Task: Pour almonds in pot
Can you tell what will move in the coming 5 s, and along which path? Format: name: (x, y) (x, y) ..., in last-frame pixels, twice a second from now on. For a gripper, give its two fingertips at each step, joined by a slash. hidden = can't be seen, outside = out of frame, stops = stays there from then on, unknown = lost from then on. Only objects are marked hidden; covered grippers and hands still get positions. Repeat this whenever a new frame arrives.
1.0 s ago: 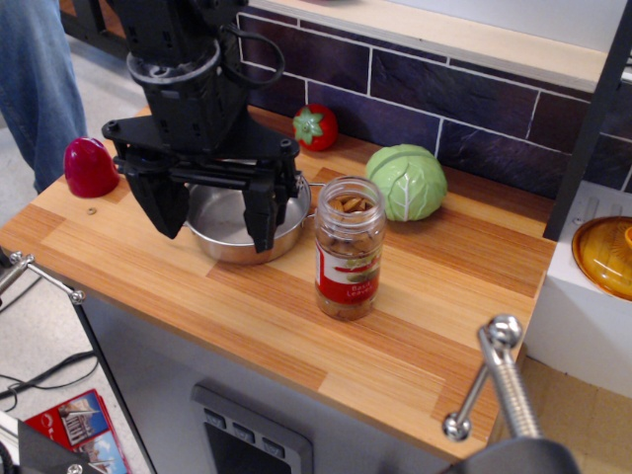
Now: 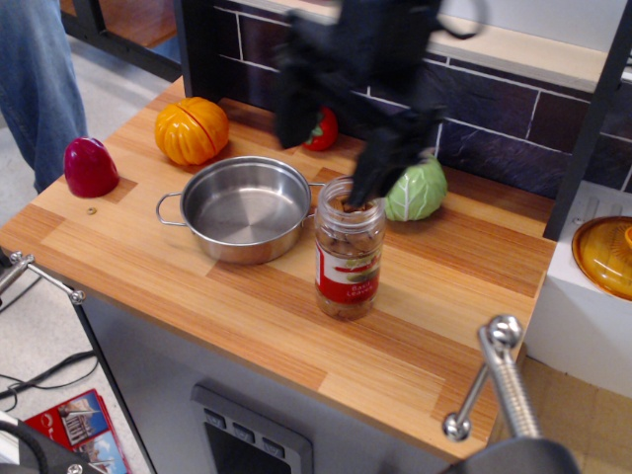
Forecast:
clear almond jar with red label: (349, 251) (349, 251) (349, 251) (349, 251) (329, 251) (312, 253) (299, 237) (286, 215) (274, 197) (309, 180) (303, 156)
black robot gripper: (286, 145)/(355, 203) (395, 174)/(416, 244) (415, 214)/(415, 281) (393, 234)/(384, 300) (360, 236)/(345, 297) (317, 231)/(295, 290) (296, 220)/(271, 276) (283, 208)/(255, 260) (278, 194)/(245, 237) (321, 182)/(287, 223) (319, 156)/(282, 191)

